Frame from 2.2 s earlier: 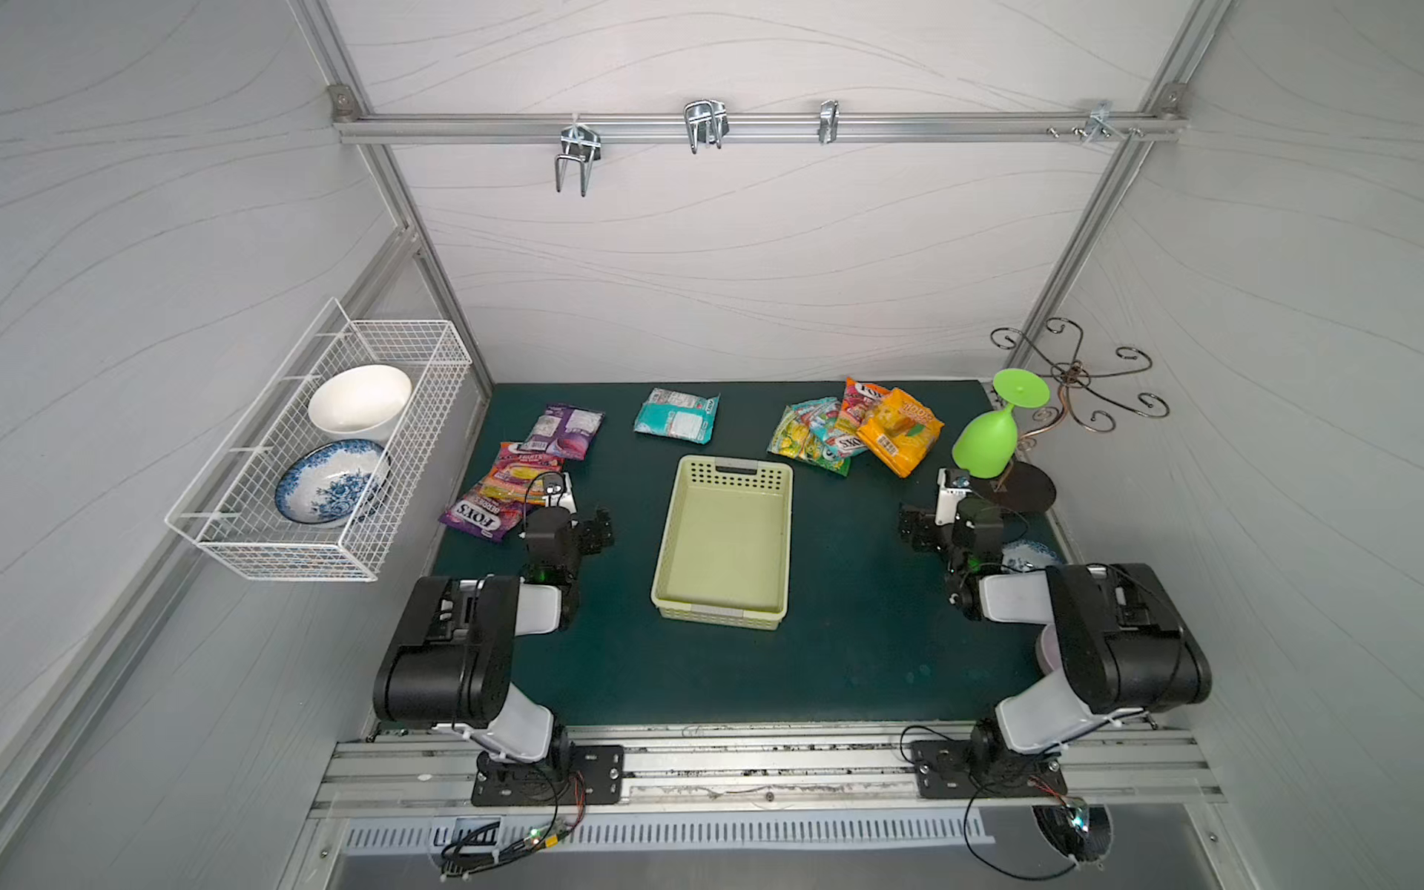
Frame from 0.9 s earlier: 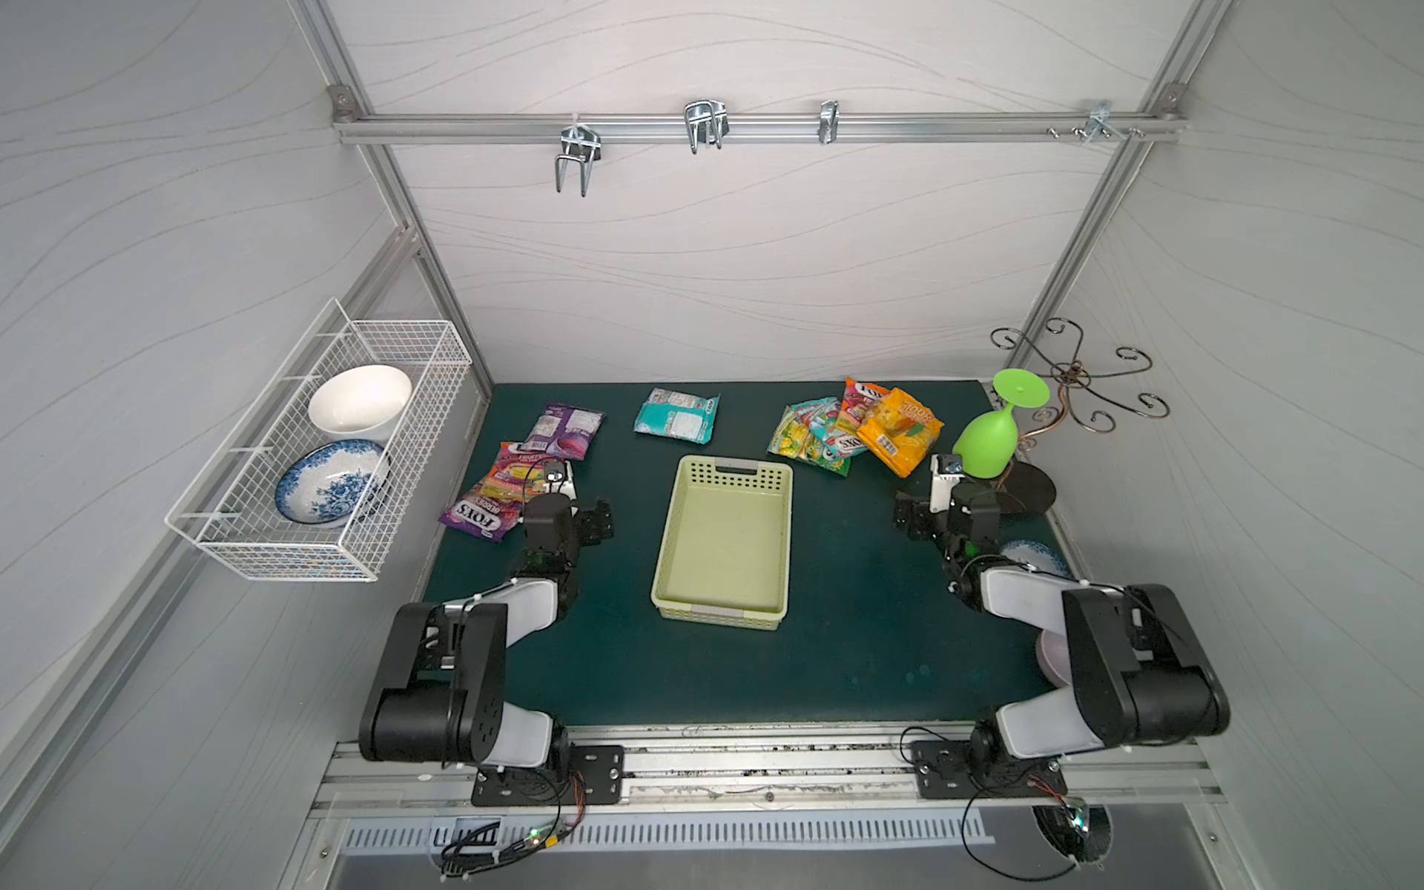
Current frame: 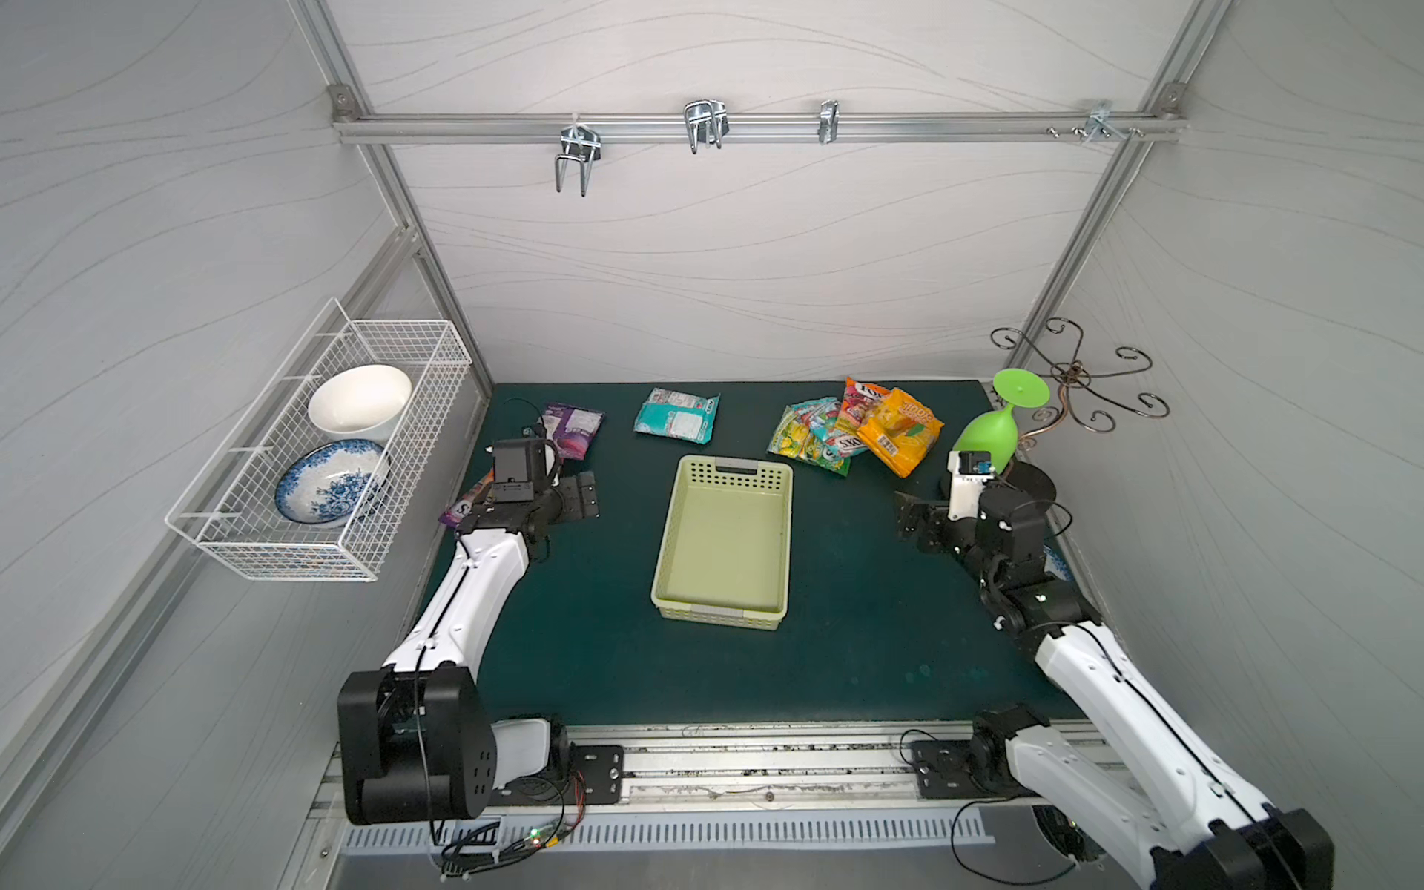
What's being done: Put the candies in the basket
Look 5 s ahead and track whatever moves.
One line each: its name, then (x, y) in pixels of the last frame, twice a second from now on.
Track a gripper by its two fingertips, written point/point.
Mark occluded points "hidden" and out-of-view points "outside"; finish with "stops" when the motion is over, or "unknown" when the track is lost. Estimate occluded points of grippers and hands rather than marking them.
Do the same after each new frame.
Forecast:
left gripper: (596, 512)/(594, 478) (604, 520)/(602, 483) (615, 534)/(617, 498) (629, 563)/(639, 532) (637, 595)/(652, 565) (644, 603)/(661, 571) (639, 597)/(655, 563) (625, 584)/(638, 549) stops
right gripper: (899, 530)/(899, 496) (878, 503)/(878, 466) (850, 481)/(849, 443) (842, 477)/(839, 440) (848, 484)/(843, 445) (848, 481)/(843, 443) (831, 470)/(824, 434) (803, 454)/(792, 424) (799, 448)/(788, 425) (801, 449)/(790, 430) (805, 447)/(798, 434)

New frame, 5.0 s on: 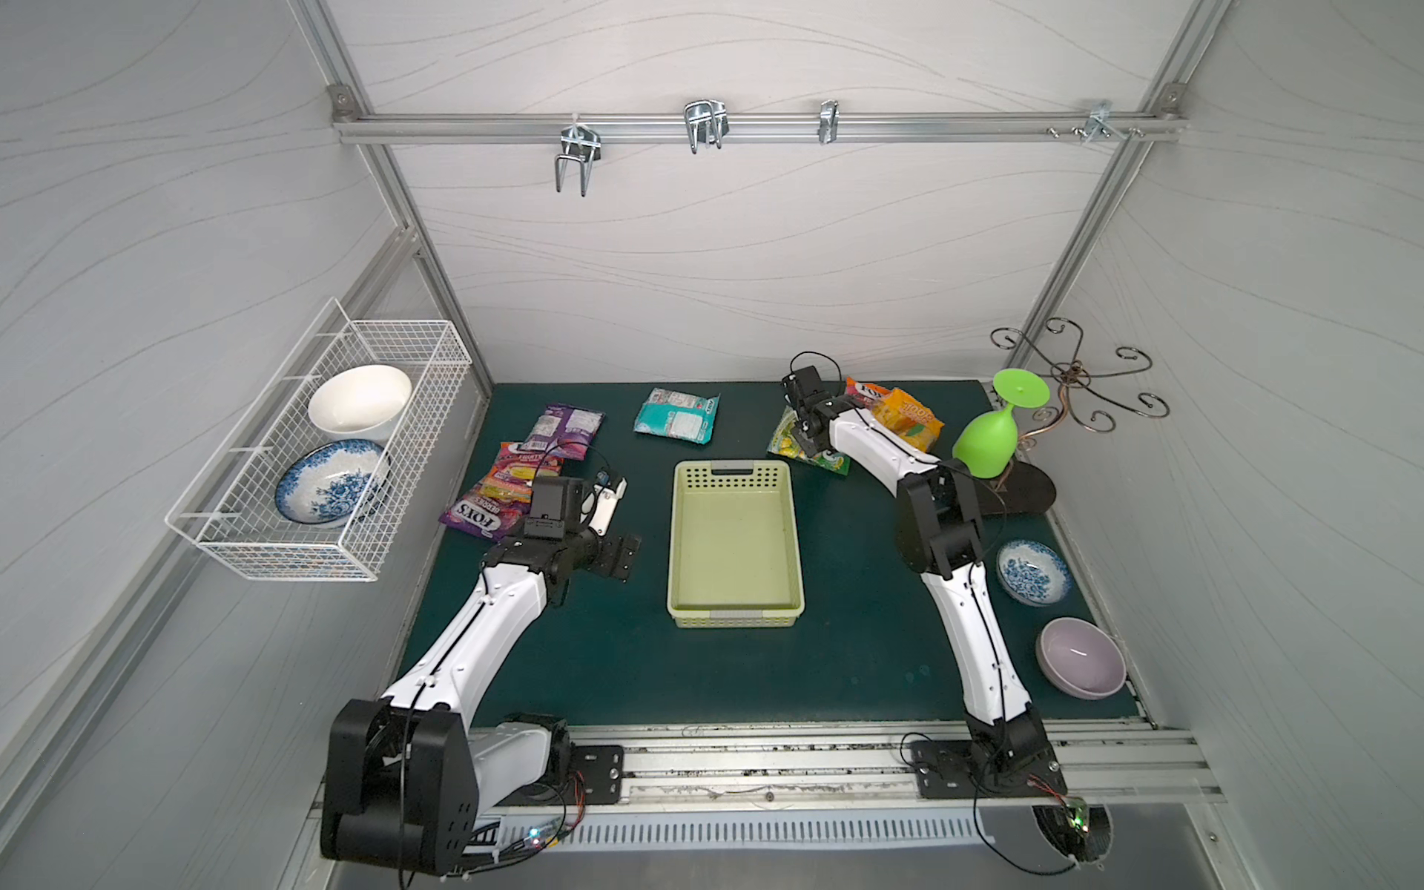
teal Fox's candy bag: (825, 425) (810, 416) (791, 412) (740, 455) (728, 474) (715, 493) (712, 500) (710, 502) (714, 507) stops
right gripper: (805, 447)/(799, 434) (804, 442)/(798, 431) (798, 442)/(792, 430) (758, 488)/(756, 477) (743, 503)/(742, 492) (729, 517)/(728, 506) (728, 524)/(728, 513) (722, 527)/(722, 515) (720, 528)/(715, 512) (720, 529)/(707, 506) (719, 537)/(701, 509)

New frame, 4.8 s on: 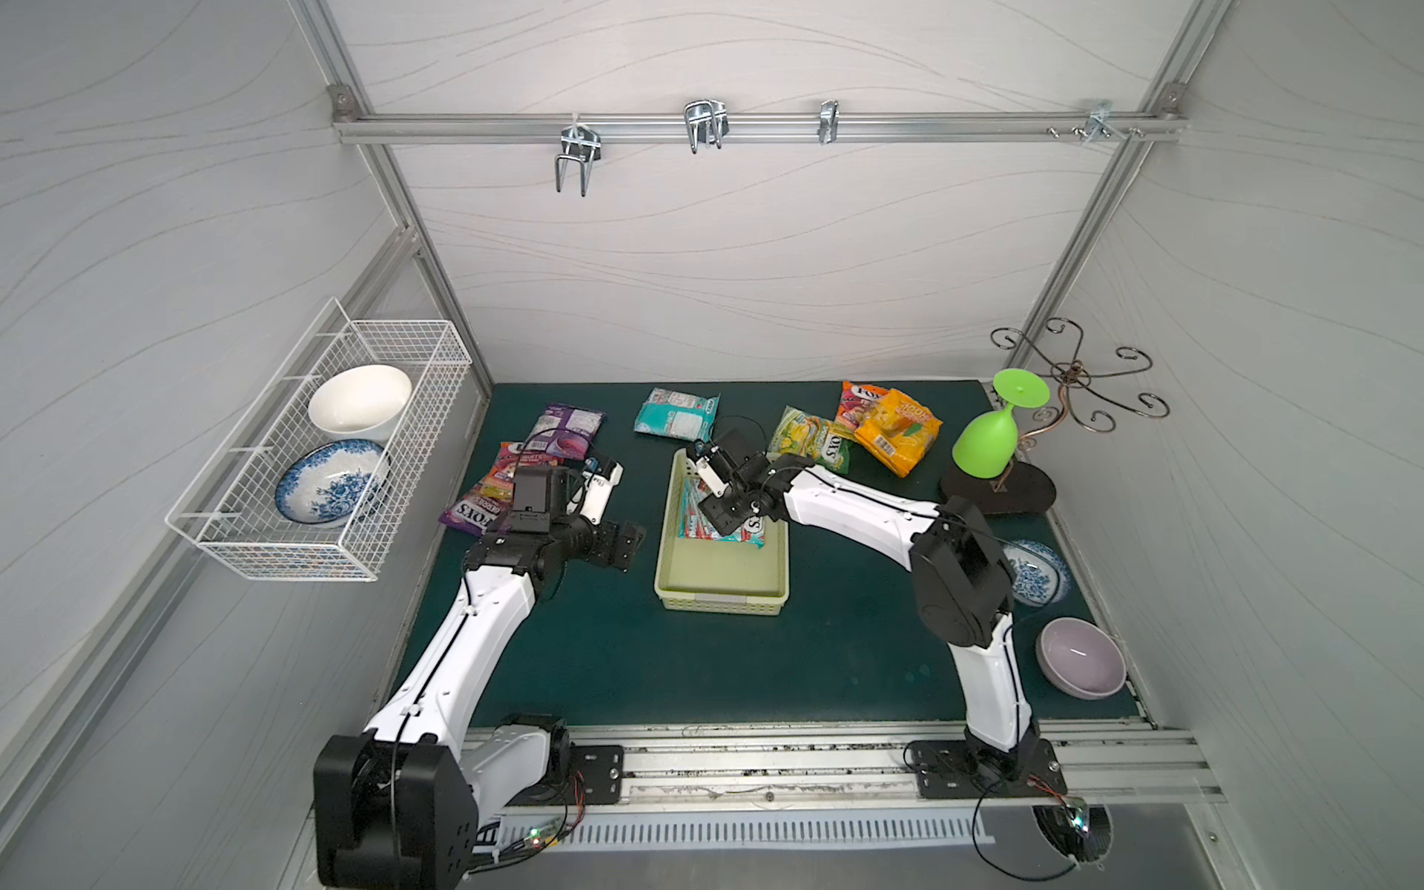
left gripper: (630, 567)/(643, 530) (630, 567)/(643, 530) (633, 566)/(646, 530) (622, 553)/(634, 514) (590, 550)/(608, 515) (544, 548)/(573, 520) (528, 538)/(557, 519) (523, 528)/(554, 514) (533, 507)/(548, 499) (536, 499)/(549, 492) (562, 494)/(573, 485)
right gripper: (719, 532)/(701, 505) (719, 543)/(701, 514) (748, 534)/(729, 500) (818, 555)/(803, 514) (882, 562)/(868, 520) (894, 576)/(879, 536) stops

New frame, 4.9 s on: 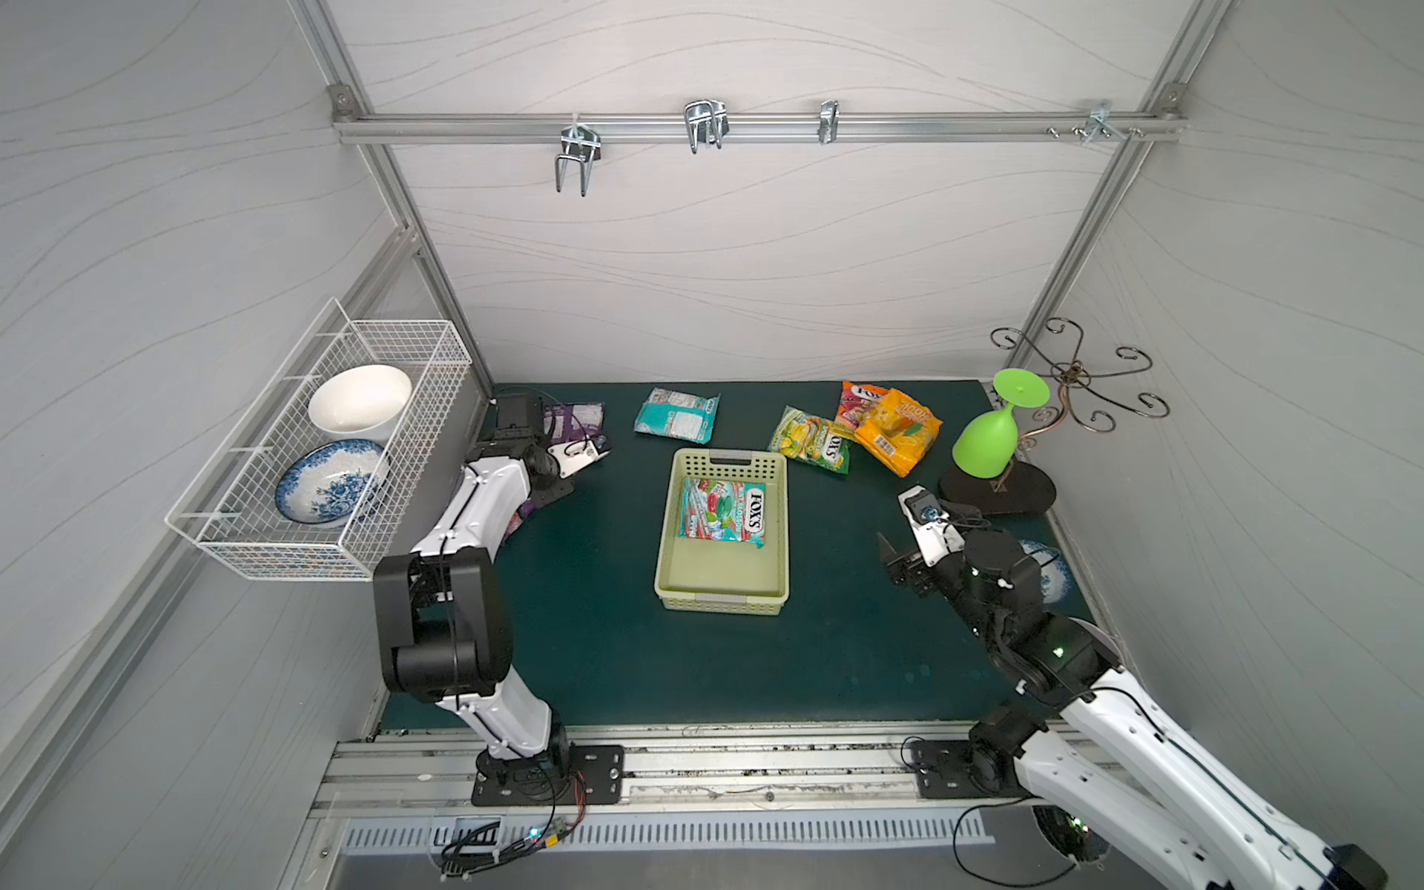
orange and pink Fox's candy bag: hidden hidden (668, 458) (697, 500) (711, 527) (710, 531) (706, 529) (713, 537) (714, 557) (715, 567) (716, 572)
left gripper: (558, 494)/(570, 485) (587, 494)/(596, 483) (639, 487)/(643, 476) (663, 516)/(666, 505) (676, 534)/(679, 522) (663, 538)/(670, 516) (628, 537)/(641, 499) (608, 538)/(621, 494) stops
right gripper: (892, 576)/(879, 536) (886, 585)/(870, 545) (848, 605)/(819, 572) (780, 569)/(765, 540) (742, 546)/(738, 526) (744, 544)/(742, 531) (743, 550)/(741, 537) (733, 565)/(733, 551) (720, 575)/(722, 562) (710, 582)/(713, 565) (717, 589)/(714, 563)

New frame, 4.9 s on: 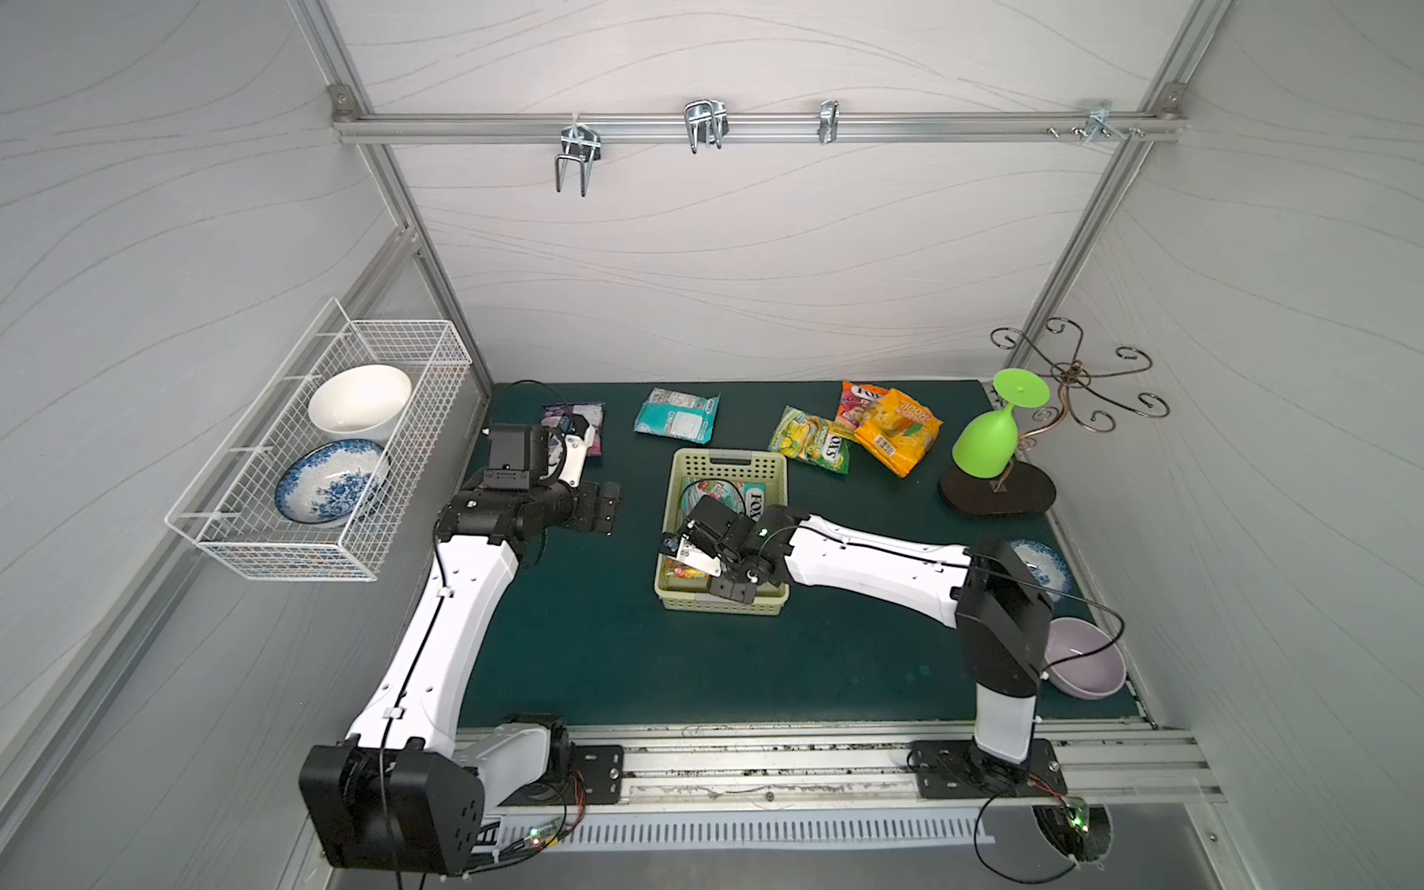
right gripper: (712, 592)/(714, 565) (732, 581)/(714, 556) (732, 585)/(711, 561) (726, 593)/(706, 570) (725, 592)/(705, 570) (736, 597)/(715, 578) (745, 596)/(723, 577) (776, 581)/(752, 555) (816, 560)/(791, 527) (827, 538)/(804, 504) (819, 511)/(797, 480)

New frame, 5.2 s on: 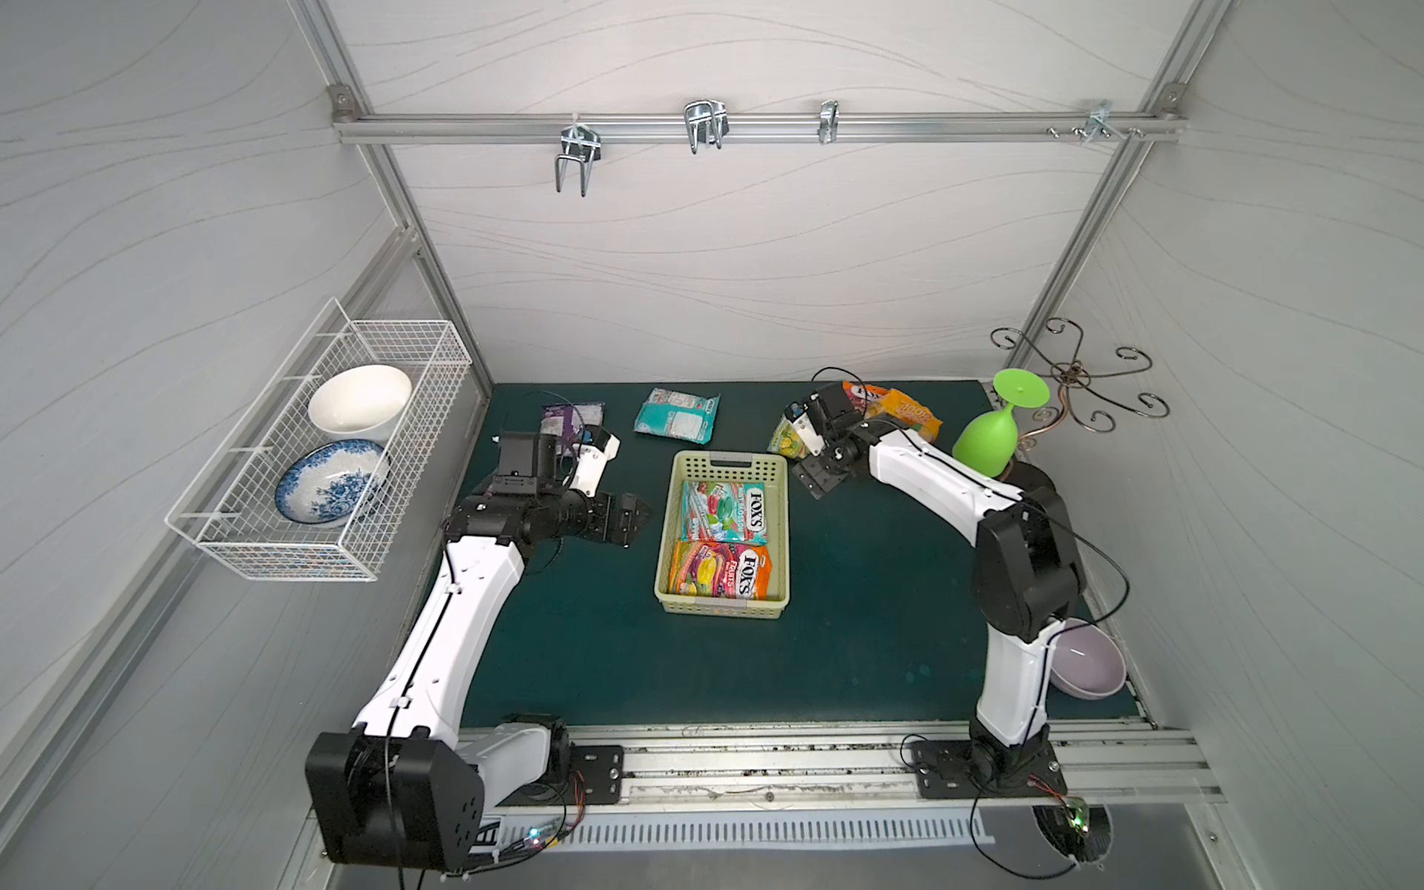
yellow-green candy bag: (810, 441) (810, 441) (810, 441) (810, 441) (813, 437) (808, 426) (787, 414) (751, 441) (728, 471) (720, 485) (719, 489)
right gripper: (814, 498)/(792, 469) (812, 487)/(792, 463) (812, 481)/(794, 458) (812, 473)/(800, 458) (817, 469)/(805, 455) (818, 456)/(806, 443) (807, 449)/(796, 435) (776, 476)/(765, 463) (748, 502)/(737, 489) (733, 513)/(721, 499) (725, 518)/(712, 503)

